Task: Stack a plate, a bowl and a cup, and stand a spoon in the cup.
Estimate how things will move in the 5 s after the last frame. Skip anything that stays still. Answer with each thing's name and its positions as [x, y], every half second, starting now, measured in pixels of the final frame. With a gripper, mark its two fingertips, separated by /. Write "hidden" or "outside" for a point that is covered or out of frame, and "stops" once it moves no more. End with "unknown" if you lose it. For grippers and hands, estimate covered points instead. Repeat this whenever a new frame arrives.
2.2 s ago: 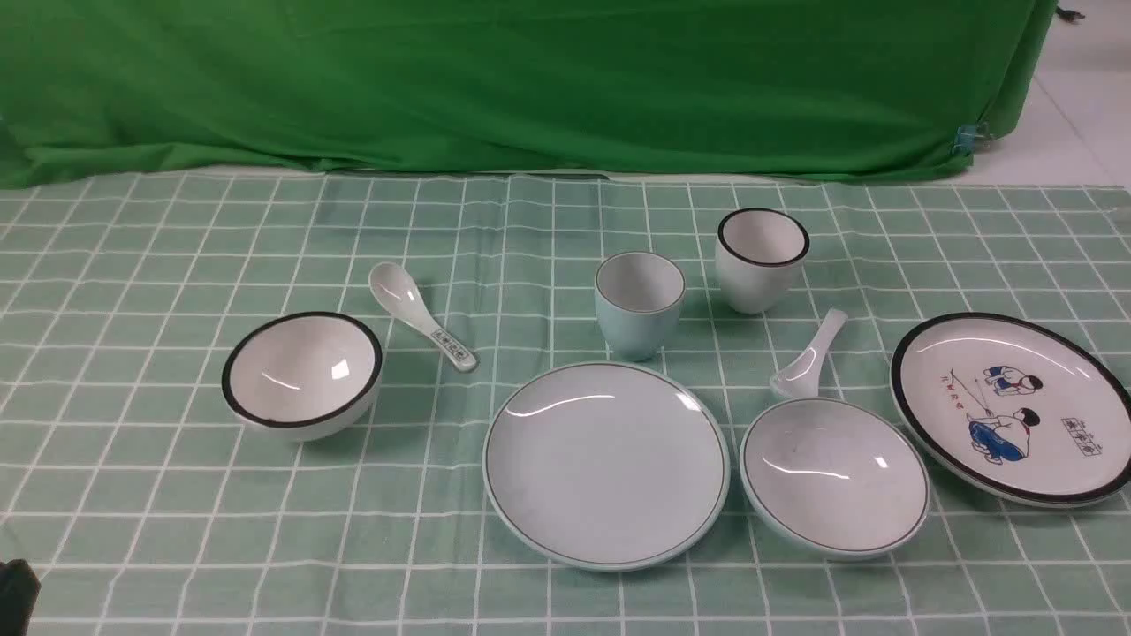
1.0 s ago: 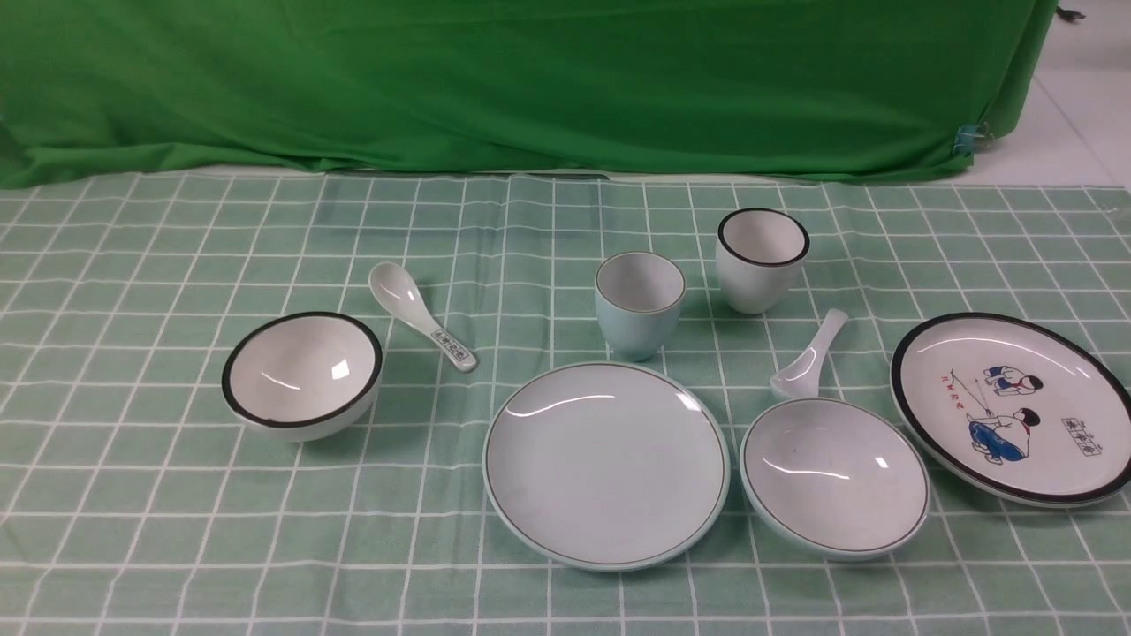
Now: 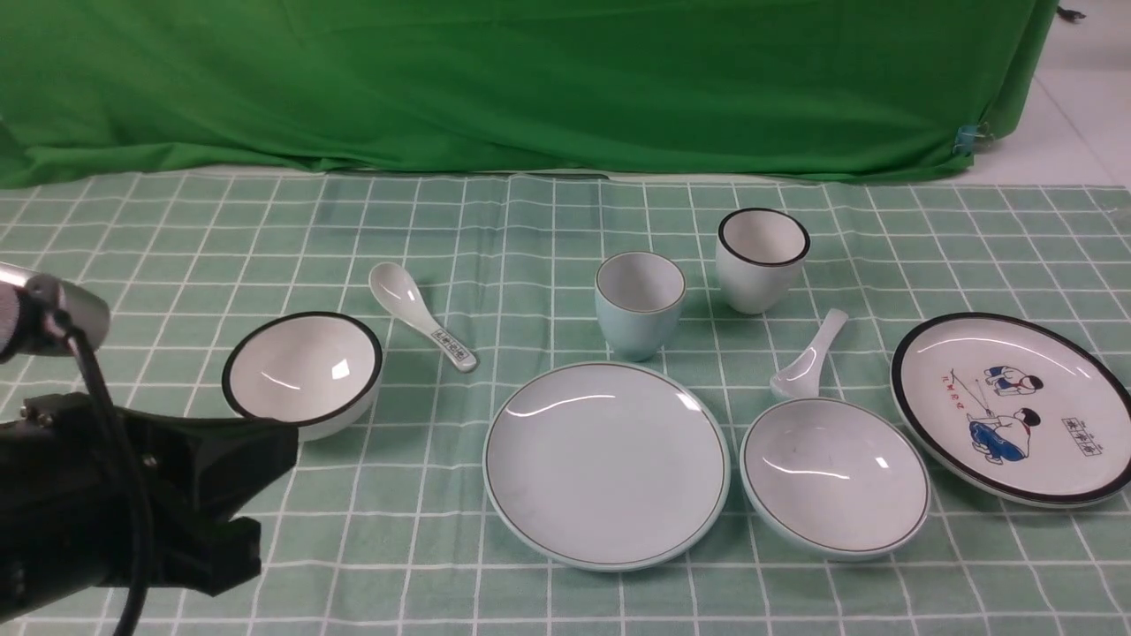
pale blue shallow bowl: [834, 477] [834, 477] [834, 477] [834, 477] [826, 473] [759, 456] [641, 435] [615, 441] stops
robot's left gripper: [282, 441]/[285, 443] [275, 406]/[278, 408] [219, 385]/[222, 386] [205, 410]/[208, 413] [228, 452]/[231, 455] [239, 477]/[242, 480] stops
robot's right gripper: outside outside [846, 523]/[887, 474] [773, 554]/[811, 505] [772, 550]/[792, 521] [671, 497]/[678, 486] [580, 487]/[588, 477] [565, 533]/[611, 478] [570, 467]/[619, 411] [637, 304]/[671, 266] [606, 320]/[636, 287]

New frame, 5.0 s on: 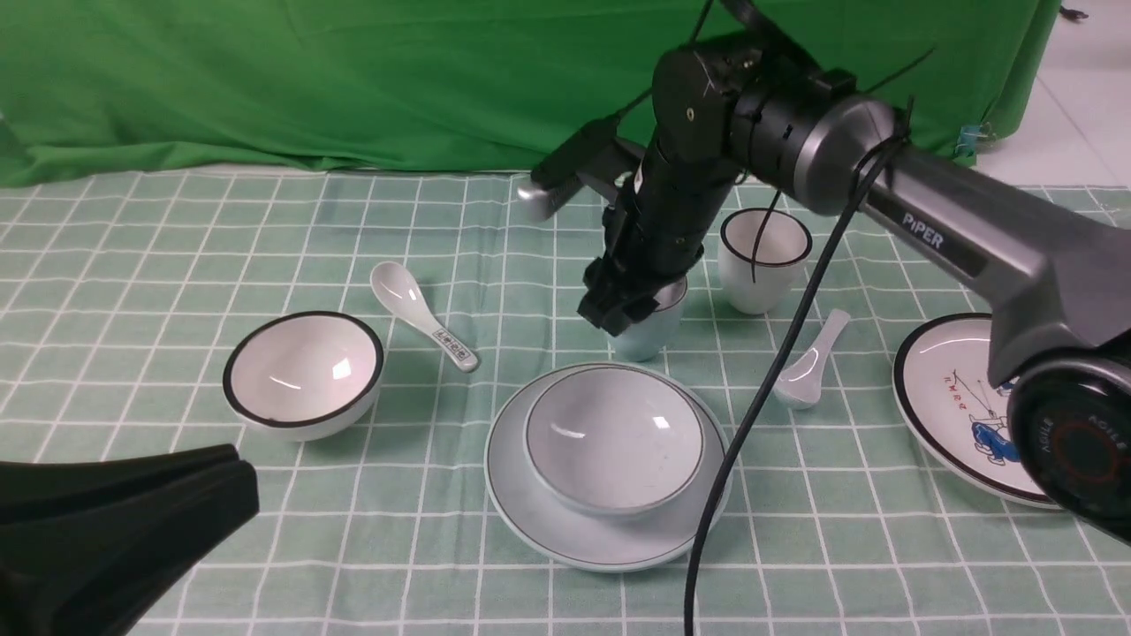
pale blue cup: [643, 304] [672, 276] [664, 318] [631, 423] [627, 422] stops
plain ceramic spoon: [808, 360] [808, 360] [808, 360] [808, 360] [808, 360] [808, 360] [808, 360] [808, 360] [832, 369] [866, 371] [790, 348]
robot's right gripper: [606, 320]/[636, 287] [640, 321]/[646, 314] [611, 395]/[618, 386] [590, 453]/[597, 445] [574, 470]/[613, 429] [723, 291]/[769, 256] [840, 308]/[901, 312] [804, 334]/[859, 342] [808, 343]/[847, 348] [834, 328]/[855, 327] [710, 268]/[733, 257]

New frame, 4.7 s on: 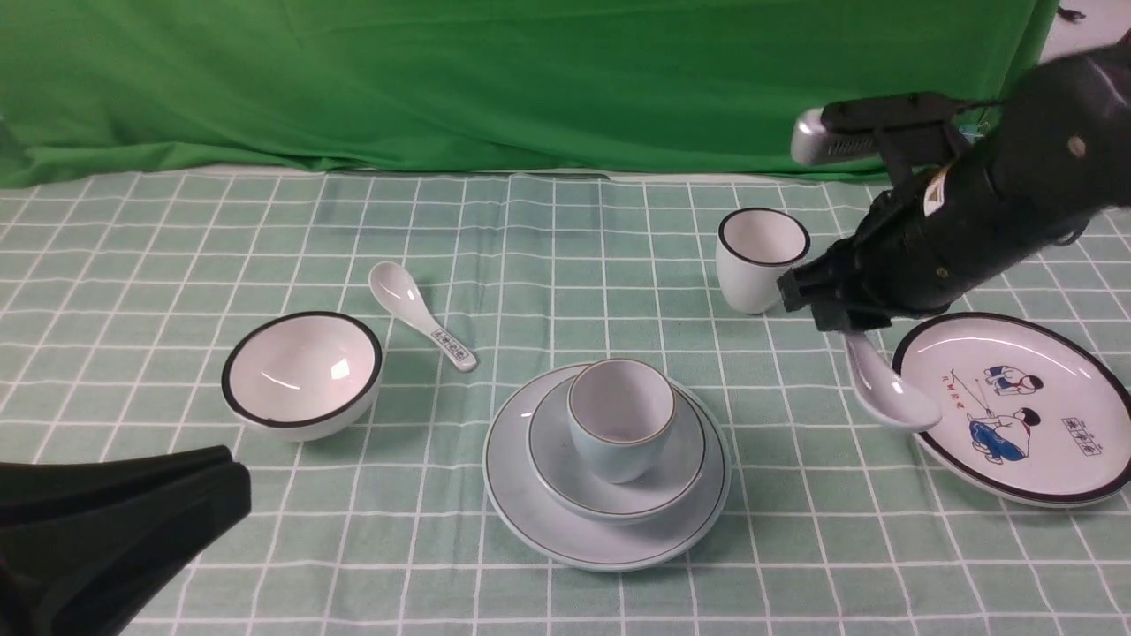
plain ceramic spoon: [880, 371] [730, 332] [635, 317] [622, 335] [614, 349] [611, 357] [608, 365] stops
robot's left gripper: [232, 480]/[235, 483] [232, 480]/[235, 483] [232, 480]/[235, 483] [231, 480]/[234, 483] [231, 480]/[234, 483] [164, 492]/[167, 495] [149, 552]/[152, 555] [175, 580]/[178, 582] stops
robot's right gripper: [828, 320]/[850, 315] [676, 304]/[698, 292] [603, 263]/[624, 254] [591, 292]/[611, 284] [581, 298]/[621, 282] [641, 323]/[667, 310] [917, 485]/[940, 470] [960, 472]/[979, 460] outside outside outside

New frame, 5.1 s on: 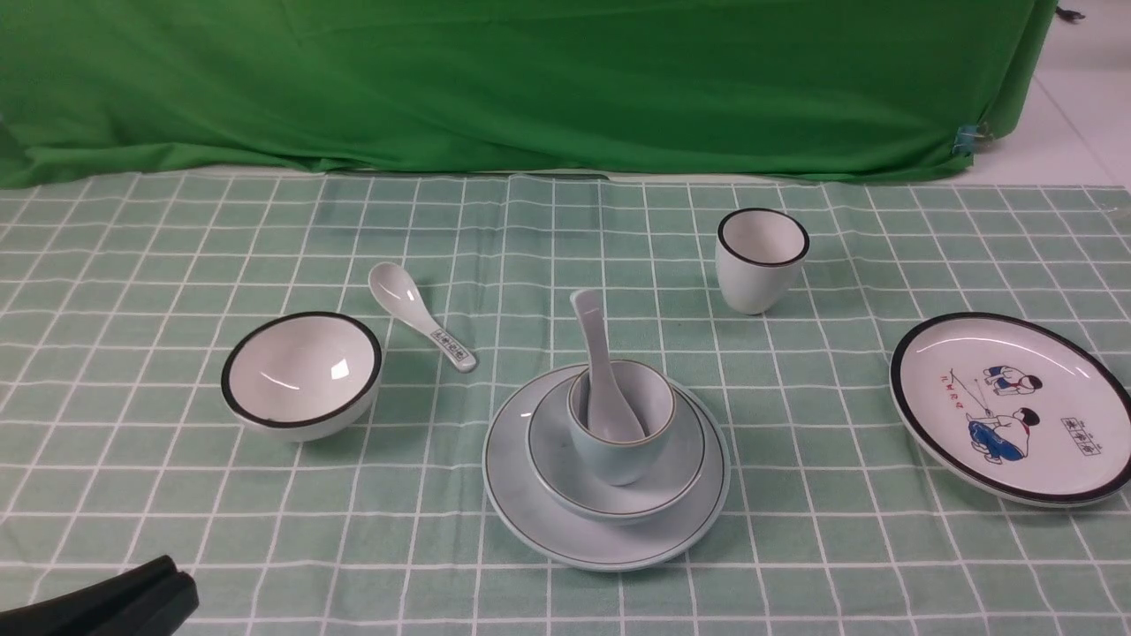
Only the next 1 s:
robot's left gripper: [175, 580]/[178, 583] [25, 515]/[29, 516] [46, 576]/[50, 576]

